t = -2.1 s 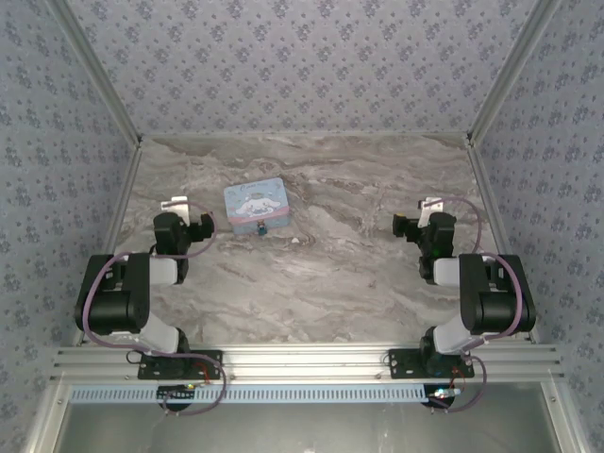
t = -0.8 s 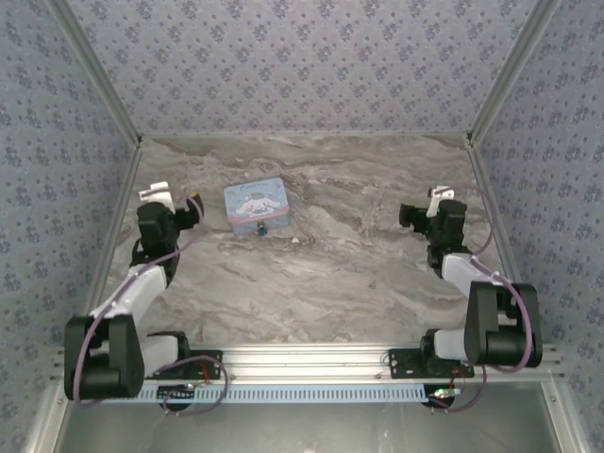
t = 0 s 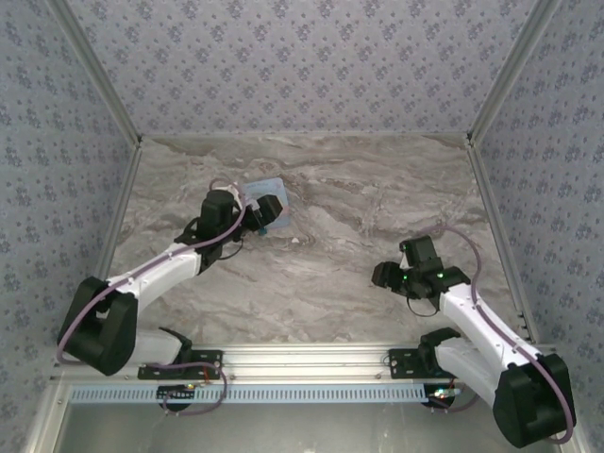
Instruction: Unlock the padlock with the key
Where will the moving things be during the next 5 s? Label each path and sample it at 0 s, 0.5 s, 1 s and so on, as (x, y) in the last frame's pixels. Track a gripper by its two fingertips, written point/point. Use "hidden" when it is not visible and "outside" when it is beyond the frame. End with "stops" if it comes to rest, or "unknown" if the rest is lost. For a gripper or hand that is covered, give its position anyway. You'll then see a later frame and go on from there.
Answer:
robot's left gripper: (257, 215)/(278, 203) (264, 211)/(284, 199) (265, 210)/(285, 198) (265, 210)/(285, 198) (264, 211)/(284, 199) (262, 210)/(283, 198) (266, 211)/(283, 195) (280, 224)/(280, 201) (297, 229)/(294, 211) stops
robot's right gripper: (376, 277)/(394, 283) (366, 285)/(382, 289) (365, 281)/(377, 284) (367, 283)/(376, 285) (371, 284)/(375, 285) (369, 283)/(369, 283) (360, 263)/(361, 263) (341, 218)/(341, 218) (306, 214)/(306, 214) (297, 215)/(297, 215) (294, 219)/(295, 219)

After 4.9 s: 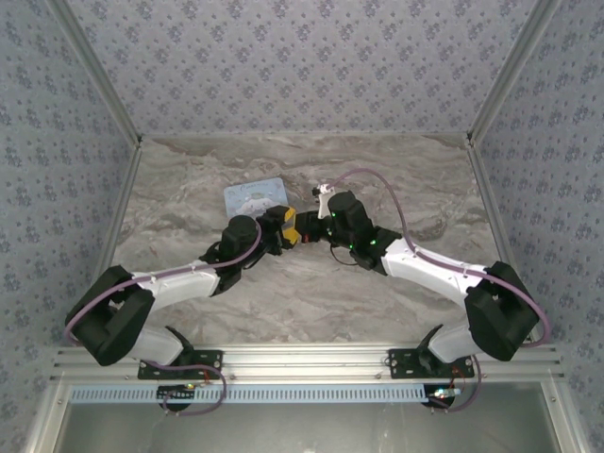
small silver key: hidden hidden hidden hidden hidden hidden (288, 210) (288, 195) (293, 195) (297, 195) (298, 196)
robot's left gripper: (297, 226)/(293, 211) (294, 224)/(292, 215) (293, 221)/(293, 219) (294, 221)/(293, 219) (294, 222)/(293, 219) (293, 220)/(293, 220) (284, 194)/(284, 194) (288, 184)/(288, 184) (297, 182)/(297, 182) stops
robot's right gripper: (295, 218)/(295, 218) (294, 219)/(295, 219) (294, 219)/(295, 219) (295, 220)/(296, 220) (296, 220)/(296, 220) (297, 221)/(297, 221) (307, 217)/(318, 217) (313, 204)/(317, 204) (300, 199)/(303, 198) (298, 196)/(299, 196) (298, 197)/(298, 196)

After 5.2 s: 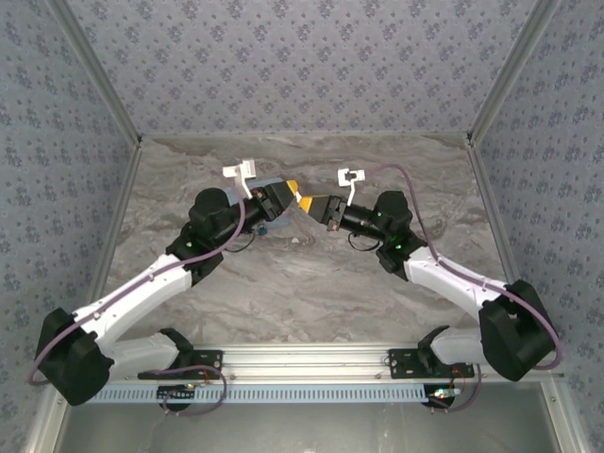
light blue cartoon tin box: (257, 206) (257, 206) (257, 206) (264, 209) (281, 219) (297, 235) stops
small teal padlock: (261, 228) (261, 228) (261, 228) (268, 232) (284, 243) (293, 260) stops
small silver key: (298, 196) (318, 217) (339, 233) (351, 234) (364, 235) (371, 243) (360, 245) (343, 248) (328, 245) (318, 239) (318, 239)
robot's left gripper: (290, 185)/(296, 184) (263, 188)/(294, 183) (269, 202)/(300, 203) (274, 206)/(305, 208) (296, 220)/(327, 225) (307, 238)/(338, 244) (275, 229)/(307, 233) (255, 241)/(284, 250) (272, 268)/(294, 273) (277, 267)/(295, 270) (287, 261)/(302, 265)
robot's right gripper: (301, 201)/(301, 201) (322, 222)/(323, 222) (341, 235)/(341, 235) (355, 234)/(355, 234) (368, 237)/(369, 237) (372, 241)/(373, 242) (367, 245)/(367, 245) (345, 249)/(345, 249) (325, 244)/(326, 244) (318, 240)/(318, 240) (319, 240)/(319, 240)

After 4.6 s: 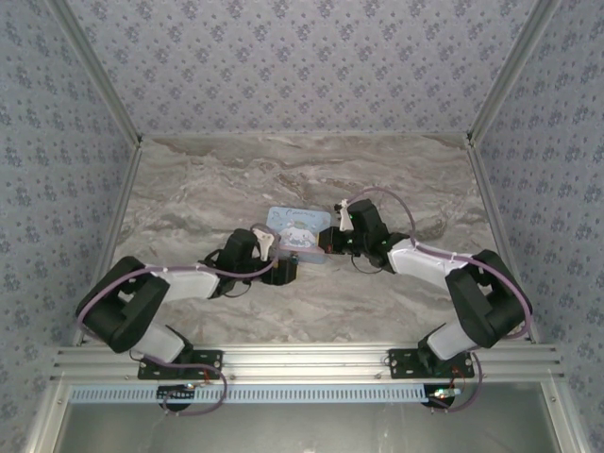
light blue cartoon tin box: (297, 235) (300, 232) (302, 230) (303, 229) (305, 227) (307, 226) stops
small teal padlock: (293, 260) (291, 257) hidden hidden hidden hidden hidden (314, 248) stops
small silver key: (318, 239) (318, 239) hidden hidden hidden hidden (339, 248) (335, 257) (328, 257) (323, 256) (320, 253)
robot's left gripper: (280, 267)/(297, 270) (288, 259)/(302, 263) (292, 256)/(302, 260) (293, 255)/(302, 257) (296, 250)/(303, 252) (296, 250)/(302, 251) (301, 252)/(305, 251) (310, 250)/(313, 248) stops
robot's right gripper: (318, 240)/(319, 240) (319, 240)/(319, 240) (318, 239)/(318, 240) (317, 239)/(317, 239) (316, 239)/(316, 239) (317, 239)/(318, 239) (339, 245)/(339, 245) (335, 263)/(335, 263) (326, 266)/(327, 265) (324, 263)/(324, 262) (321, 258)/(321, 258)

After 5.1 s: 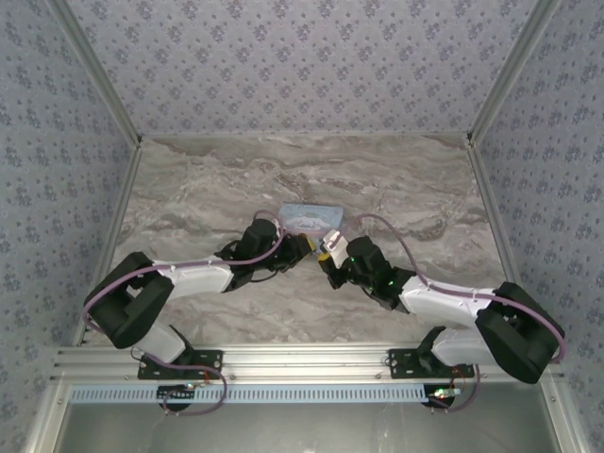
robot's left gripper: (309, 251)/(312, 248) (309, 251)/(312, 248) (309, 251)/(312, 248) (309, 250)/(312, 247) (309, 250)/(312, 247) (310, 250)/(313, 247) (310, 251)/(313, 248) (311, 246)/(313, 243) (312, 247)/(317, 242) (304, 248)/(315, 236) (269, 225)/(285, 217)

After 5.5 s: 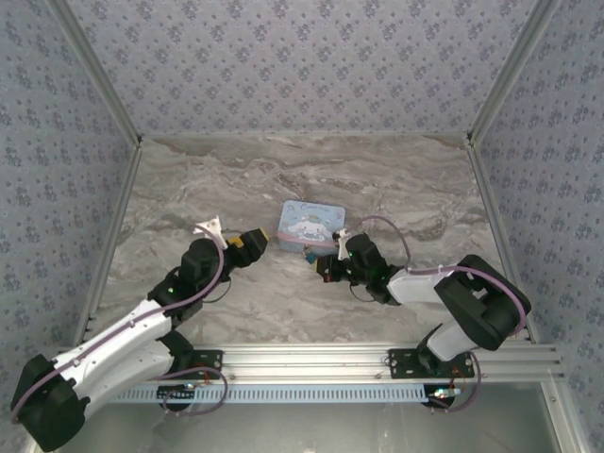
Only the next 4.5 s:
robot's left gripper: (243, 238)/(263, 231) (255, 268)/(266, 256) (279, 267)/(285, 256) (297, 258)/(299, 250) (305, 258)/(306, 252) (305, 255)/(305, 252) stops
robot's right gripper: (316, 263)/(316, 263) (313, 262)/(313, 262) (309, 261)/(309, 261) (308, 260)/(308, 260) (308, 260)/(308, 260) (307, 257)/(311, 260) (316, 252)/(331, 250) (318, 272)/(331, 251) (318, 273)/(322, 258) (309, 262)/(312, 252)

